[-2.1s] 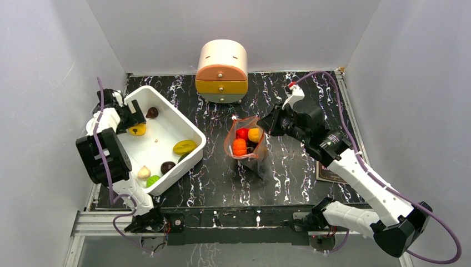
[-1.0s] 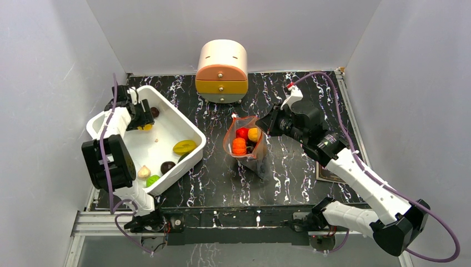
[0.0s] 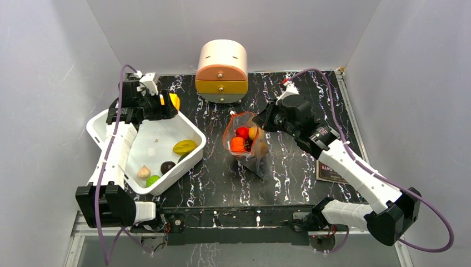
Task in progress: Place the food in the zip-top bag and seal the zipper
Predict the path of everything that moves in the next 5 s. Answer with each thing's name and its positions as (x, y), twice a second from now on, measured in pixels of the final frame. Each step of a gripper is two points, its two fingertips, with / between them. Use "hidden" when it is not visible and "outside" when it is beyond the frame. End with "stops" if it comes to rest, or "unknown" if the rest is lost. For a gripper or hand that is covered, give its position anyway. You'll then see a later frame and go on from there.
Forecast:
yellow bell pepper: (171, 102) (209, 110) (226, 118) (236, 127) (237, 136) (237, 139) (239, 151) (240, 157) (241, 158) (246, 154) (251, 151)
clear zip-top bag with orange zipper: (247, 144) (245, 143) (246, 143) (245, 143) (244, 144) (244, 146) (246, 154) (247, 157) (248, 158) (249, 157) (251, 156)
red round fruit: (242, 133) (241, 133) (241, 134) (241, 135) (241, 136) hidden (230, 156) (230, 157) stops
small orange pumpkin: (238, 145) (236, 145) (236, 145) (235, 146) (234, 149) (235, 151) (239, 163) (240, 170) (241, 172) (245, 169) (249, 167)
yellow-orange round fruit: (255, 133) (255, 133) (255, 133) (255, 133) (255, 133) (252, 135) (246, 141) (243, 145) (242, 146) stops
robot's left gripper: (165, 111)/(178, 111) (202, 116)/(212, 119) (226, 126)/(235, 128) (230, 133)/(239, 134) (230, 130)/(242, 131) (223, 119)/(230, 135) (223, 136)/(223, 152) (225, 148)/(225, 150) (226, 152)/(226, 152) (228, 149)/(228, 149) (231, 147)/(231, 147)
robot's right gripper: (254, 119)/(254, 119) (250, 117)/(250, 117) (248, 117)/(248, 117) (247, 117)/(247, 117) (246, 118)/(246, 118) (249, 122)/(249, 122) (251, 132)/(251, 132) (250, 135)/(250, 135) (248, 134)/(248, 134) (247, 124)/(251, 121) (238, 130)/(241, 126)

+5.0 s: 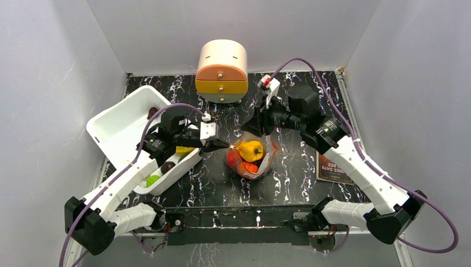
yellow-orange round fruit: (243, 149) hidden hidden hidden hidden (237, 151) (237, 152) (238, 154) stops
robot's left gripper: (231, 147)/(231, 147) (231, 146)/(231, 146) (232, 146)/(232, 146) (230, 148)/(229, 152) (231, 150)/(230, 159) (232, 154)/(232, 154) (231, 151)/(231, 151) (233, 146)/(231, 157) (235, 152)/(234, 153) (233, 150)/(233, 150) (231, 148)/(231, 149)
robot's right gripper: (241, 127)/(244, 123) (232, 142)/(235, 137) (232, 155)/(234, 150) (231, 151)/(232, 151) (230, 153)/(230, 152) (232, 155)/(232, 154) (242, 156)/(242, 156) (237, 155)/(237, 154) (232, 153)/(232, 153) (236, 149)/(236, 149) (238, 149)/(238, 149)

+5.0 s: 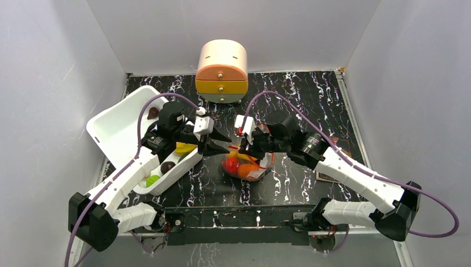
yellow bell pepper: (249, 153) (249, 153) (249, 153) (250, 153) (253, 151) (250, 149) (247, 145) (246, 138) (247, 142) (248, 153) (256, 150)
clear zip-top bag with orange zipper: (248, 159) (247, 159) (247, 159) (247, 158) (244, 155) (239, 151) (234, 147) (233, 141) (234, 144) (236, 151) (244, 147)
red round fruit: (231, 165) (231, 165) (231, 164) (231, 163) (227, 154) (220, 149) (218, 143) (217, 138) (219, 142) (221, 149) (229, 145)
small orange pumpkin: (248, 170) (247, 170) (247, 170) (246, 169) (242, 164) (234, 161) (230, 155) (229, 149) (229, 152) (231, 160) (242, 151)
yellow-orange round fruit: (235, 156) (234, 155) (233, 155) (232, 153) (234, 146) (230, 143) (229, 138) (229, 132) (231, 136) (233, 147) hidden
robot's left gripper: (232, 143)/(231, 151) (233, 146)/(232, 153) (233, 148)/(232, 151) (233, 144)/(233, 144) (230, 130)/(230, 130) (221, 118)/(221, 118) (216, 111)/(216, 111) (209, 105)/(209, 105) (210, 107)/(210, 107) (204, 101)/(215, 120) (199, 103)/(213, 116)
robot's right gripper: (239, 150)/(239, 150) (236, 150)/(236, 150) (235, 149)/(235, 149) (235, 147)/(236, 147) (240, 140)/(240, 140) (244, 142)/(244, 142) (250, 145)/(250, 145) (260, 147)/(260, 147) (258, 153)/(258, 153) (262, 157)/(263, 157) (279, 135)/(279, 135)

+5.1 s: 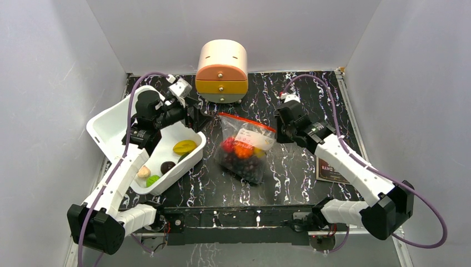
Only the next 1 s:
robot's left gripper: (200, 102)/(214, 116) (190, 105)/(208, 113) (183, 99)/(202, 104)
robot's right gripper: (277, 136)/(277, 136) (277, 132)/(285, 132) (271, 110)/(294, 111)

